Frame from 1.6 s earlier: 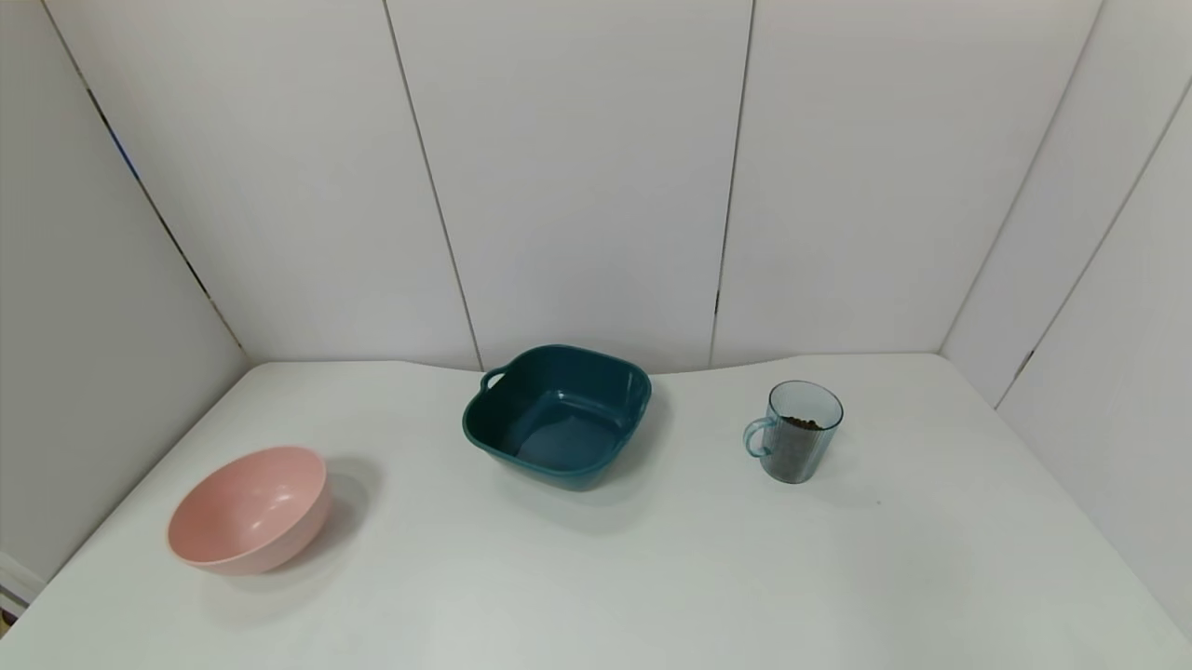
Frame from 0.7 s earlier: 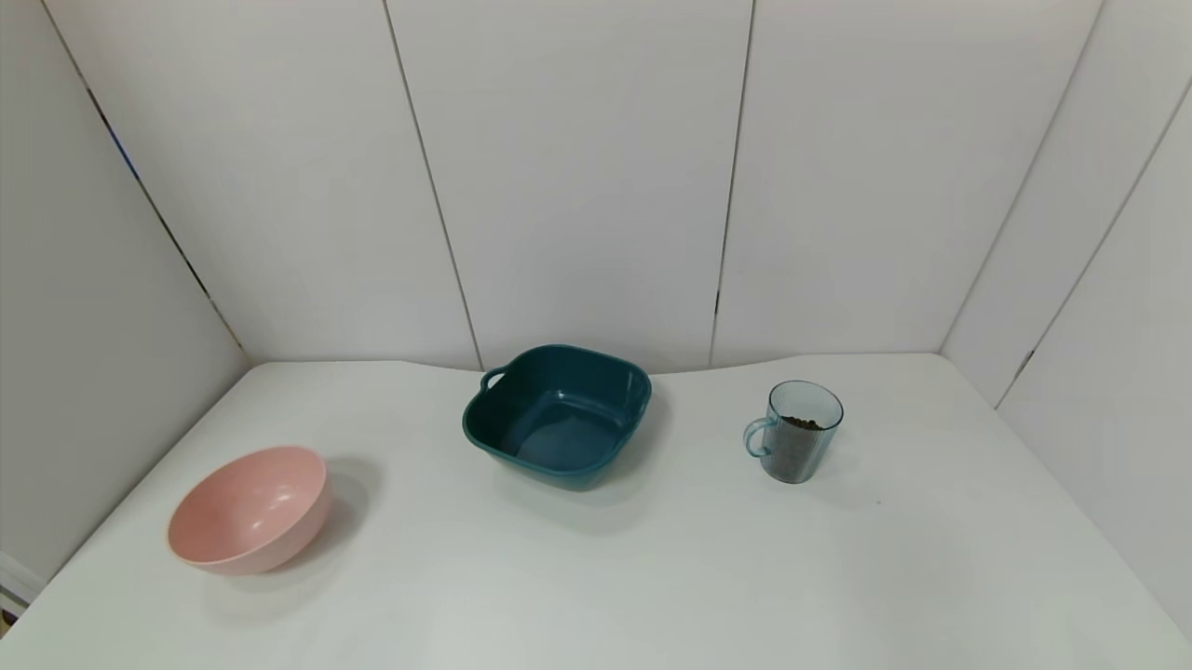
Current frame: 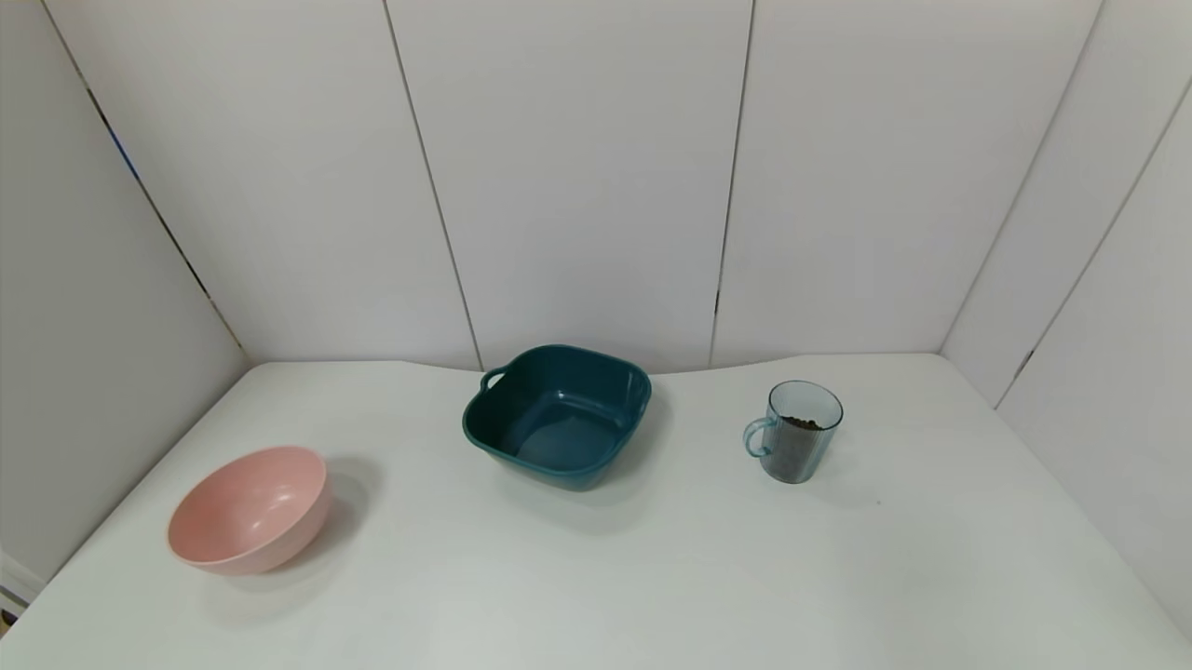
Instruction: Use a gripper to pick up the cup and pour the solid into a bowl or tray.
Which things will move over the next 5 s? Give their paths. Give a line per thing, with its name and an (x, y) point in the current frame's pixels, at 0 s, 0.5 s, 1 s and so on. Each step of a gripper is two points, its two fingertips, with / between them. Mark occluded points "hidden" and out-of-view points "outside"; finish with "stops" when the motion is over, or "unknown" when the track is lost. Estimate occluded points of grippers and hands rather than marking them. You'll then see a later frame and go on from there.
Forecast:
robot's right gripper: outside (1051, 487)/(1146, 455) (896, 500)/(970, 471) (828, 492)/(894, 468) (800, 481)/(863, 461) (779, 464)/(841, 444) (770, 450)/(831, 431) (762, 438)/(823, 421) (760, 430)/(820, 415) stops

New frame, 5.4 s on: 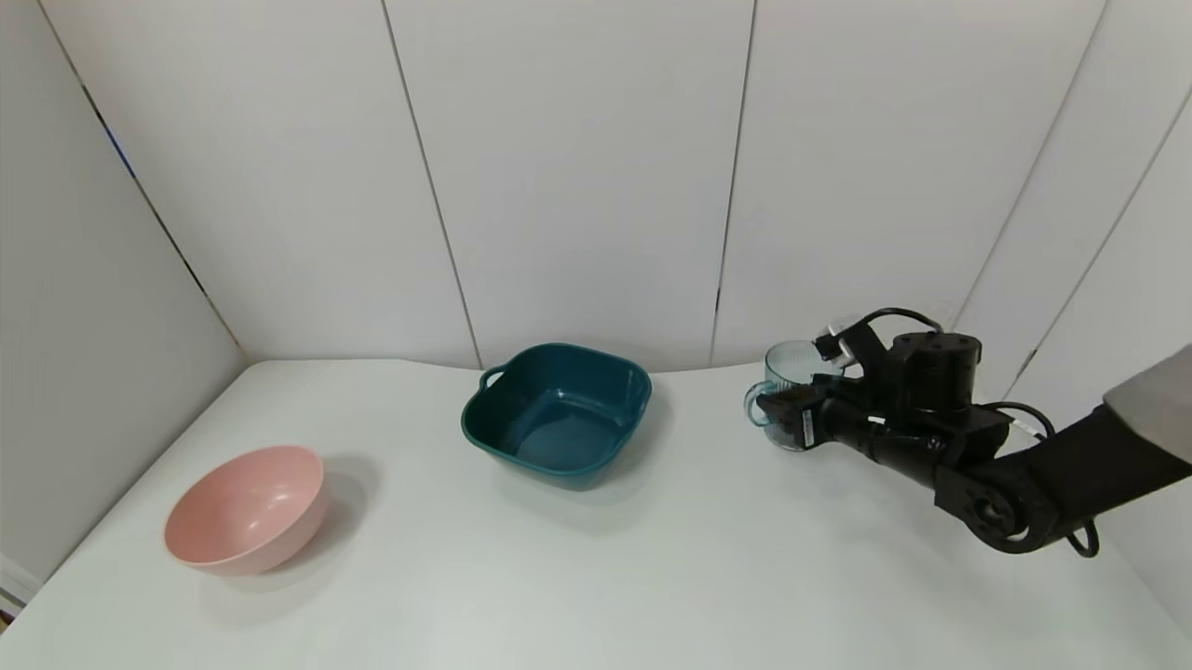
clear blue ribbed mug: (797, 395) (759, 351) (730, 357) (703, 367) (678, 378) (662, 371) (651, 361) (648, 355) stops
brown coffee beans: (795, 413) (762, 373) (739, 375) (716, 381) (691, 389) (674, 382) (658, 373) (645, 371) (627, 377) (598, 407) (573, 434)
robot's right gripper: (763, 401)/(813, 383) (728, 364)/(778, 333) (696, 373)/(742, 326) (682, 382)/(723, 330) (658, 403)/(691, 347) (662, 409)/(684, 348) (652, 403)/(667, 342) (647, 387)/(654, 325) (644, 360)/(639, 300) stops

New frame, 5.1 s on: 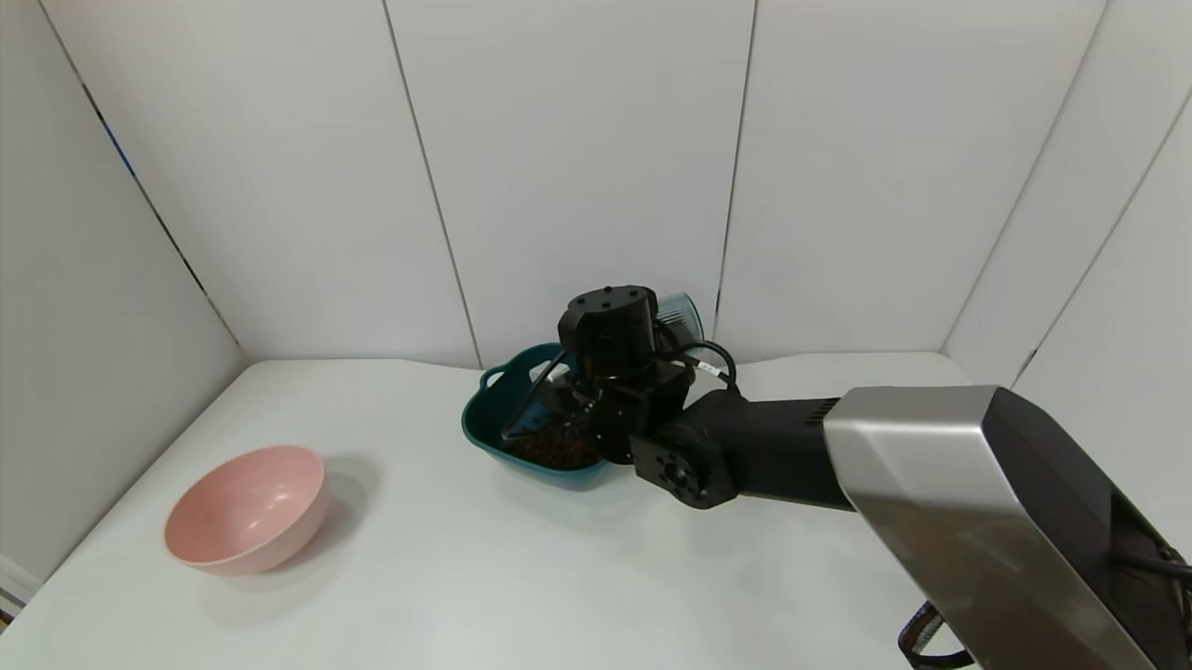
clear blue ribbed mug: (646, 346) (646, 345) (646, 343) (650, 345) (655, 351) (671, 357) (708, 356) (745, 356) (767, 361) (786, 373) (790, 397)
robot's right gripper: (648, 363)/(634, 305) (650, 362)/(634, 305) (647, 361)/(631, 304) (648, 359)/(633, 301) (650, 372)/(645, 313) (662, 382)/(673, 319) (697, 384)/(732, 327) (710, 368)/(765, 325) (733, 369)/(793, 336) (754, 386)/(814, 359) (757, 403)/(819, 385)

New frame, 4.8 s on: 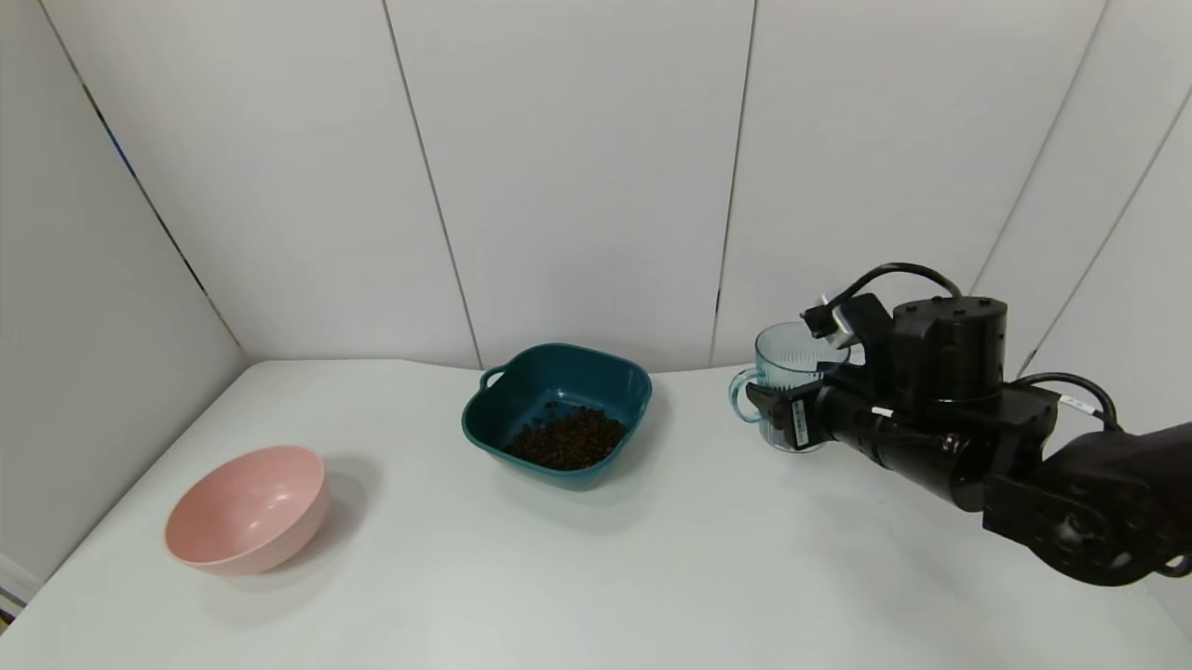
clear blue ribbed mug: (793, 385) (785, 415) (778, 433) (775, 446) (773, 455) stops
robot's right gripper: (757, 392)/(819, 372) (752, 421)/(813, 405) (747, 438)/(806, 426) (742, 452)/(799, 440) (739, 456)/(804, 441) (742, 472)/(810, 450) (785, 487)/(857, 456) (880, 495)/(962, 451) (1081, 570)/(1169, 502) outside outside

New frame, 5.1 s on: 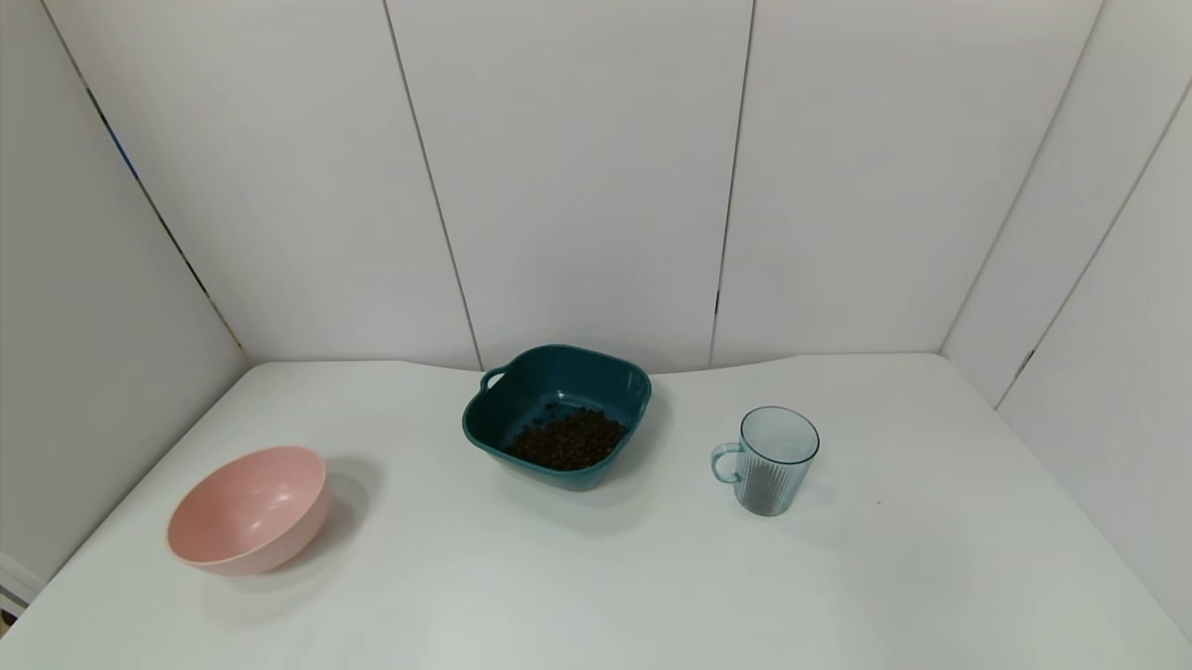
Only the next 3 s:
robot's right gripper: outside outside (1129, 585)/outside outside outside outside outside

